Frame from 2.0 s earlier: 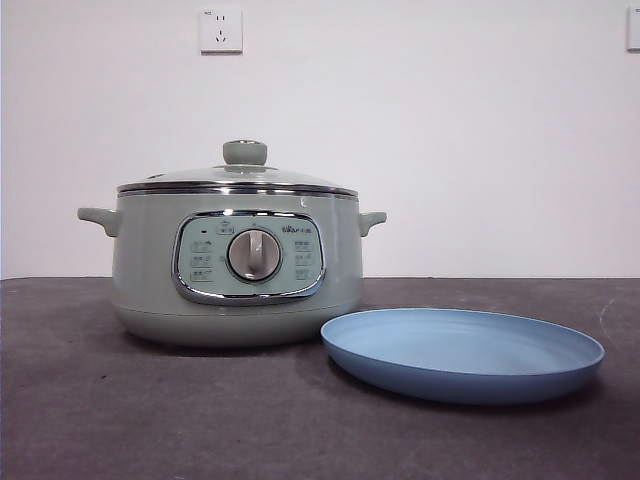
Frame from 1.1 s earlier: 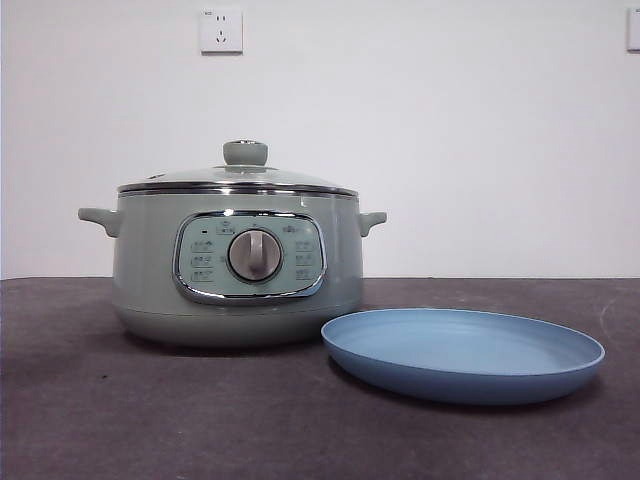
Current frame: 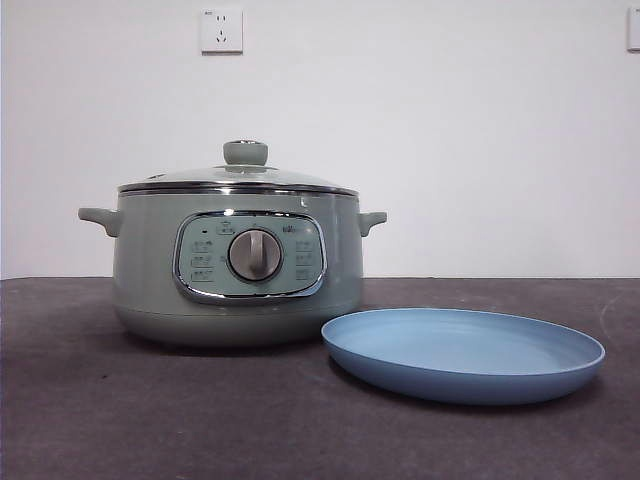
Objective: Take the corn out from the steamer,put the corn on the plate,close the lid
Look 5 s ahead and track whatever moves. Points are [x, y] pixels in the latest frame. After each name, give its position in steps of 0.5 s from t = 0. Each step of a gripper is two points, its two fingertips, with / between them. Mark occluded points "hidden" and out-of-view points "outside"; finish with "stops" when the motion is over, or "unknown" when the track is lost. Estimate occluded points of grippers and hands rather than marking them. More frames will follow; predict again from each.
glass lid with green knob: [239, 174] [239, 174] [239, 174] [239, 174] [239, 174] [239, 174] [239, 174] [239, 174] [241, 171] [243, 142] [211, 52]
left gripper: outside outside outside [171, 73]/[229, 43] [199, 119]/[259, 104] [215, 154]/[275, 146] [223, 162]/[276, 158] [234, 163]/[268, 160] [237, 158]/[270, 155] [246, 133]/[280, 132] outside

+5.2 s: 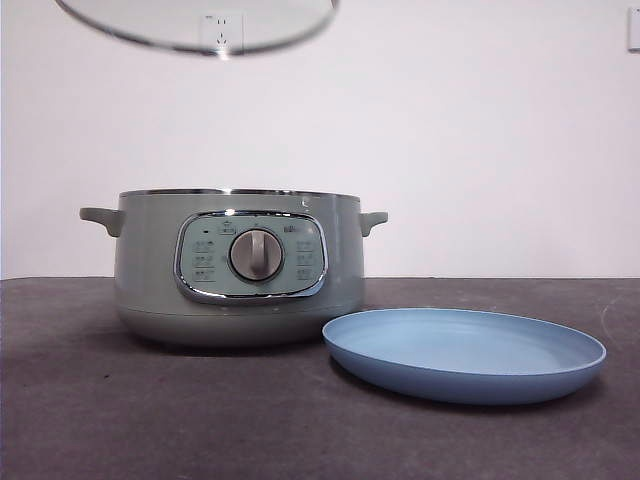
yellow corn cob: hidden hidden hidden hidden hidden hidden hidden hidden hidden [439, 52] [481, 204]
right gripper: outside outside [520, 0]/[575, 5] [386, 20]/[453, 58] [245, 67]/[323, 122] [195, 161]/[277, 186] [206, 241]/[287, 253] [221, 244]/[275, 252] [300, 110]/[329, 111] [402, 62]/[442, 52] [437, 216]/[482, 203]

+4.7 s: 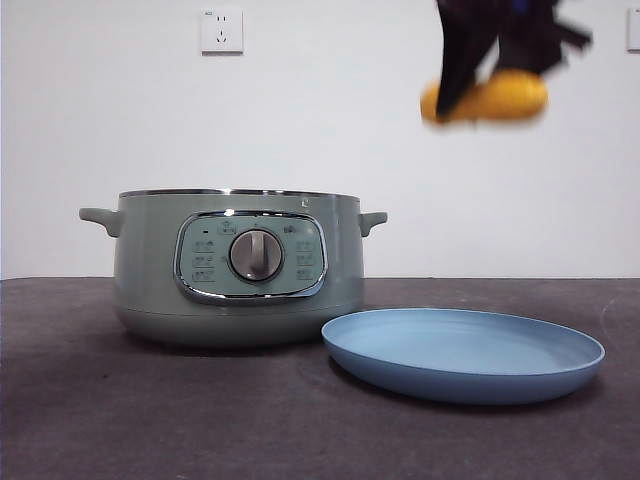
glass lid with green knob: hidden hidden hidden hidden [157, 30] [219, 108] [237, 156] [239, 169] stops
yellow corn cob: [485, 98] [478, 298] [477, 338] stops
left gripper: outside outside outside outside outside [210, 80]/[252, 75] [233, 137]/[267, 132] [236, 157]/[270, 154] [234, 163]/[268, 160] [232, 163]/[266, 161] [218, 141]/[270, 137]
right gripper: [441, 117]/[488, 100] [433, 304]/[478, 294] [429, 322]/[483, 319] [439, 203]/[532, 231] [509, 55]/[605, 106] outside outside outside outside outside outside

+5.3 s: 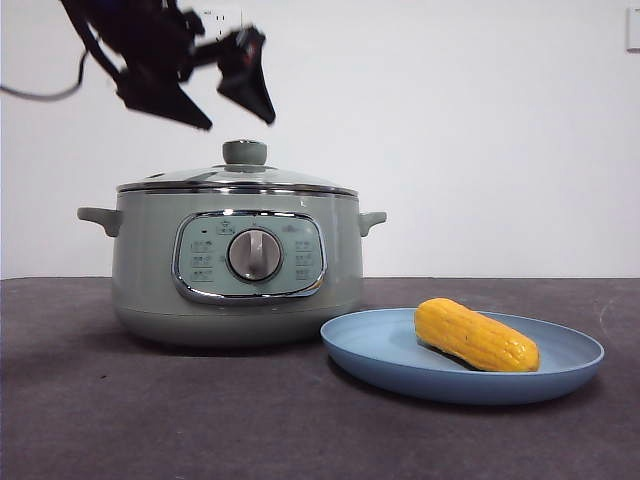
left gripper: [210, 127]/[272, 122] [176, 80]/[240, 56] outside outside outside outside outside outside outside outside outside

